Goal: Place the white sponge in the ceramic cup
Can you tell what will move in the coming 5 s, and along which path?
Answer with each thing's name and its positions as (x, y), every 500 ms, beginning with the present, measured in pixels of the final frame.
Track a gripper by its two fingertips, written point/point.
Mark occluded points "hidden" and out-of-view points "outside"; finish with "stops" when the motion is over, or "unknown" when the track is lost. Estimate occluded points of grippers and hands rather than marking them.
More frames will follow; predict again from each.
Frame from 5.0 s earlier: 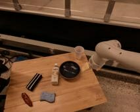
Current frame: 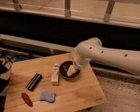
robot's right gripper: (68, 75)/(80, 68) (64, 78)/(77, 70) (62, 79)/(74, 70) (61, 80)/(73, 71) (60, 80)/(71, 71) (52, 82)/(63, 75) (45, 88)/(57, 79) (45, 90)/(57, 81) (45, 92)/(57, 82) (42, 94)/(53, 84) (41, 96)/(52, 86)

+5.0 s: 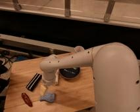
blue-gray sponge: (48, 97) (48, 97) (48, 97) (48, 97) (48, 97) (48, 97) (48, 97) (48, 97) (48, 97) (48, 97) (47, 100)
robot's right gripper: (41, 96)/(52, 86) (41, 97)/(52, 87) (40, 98)/(51, 88) (38, 101)/(48, 91) (39, 101)/(48, 91) (37, 102)/(50, 88) (38, 102)/(50, 89) (37, 105)/(50, 89) (38, 106)/(51, 90) (40, 105)/(49, 93) (40, 104)/(48, 93)

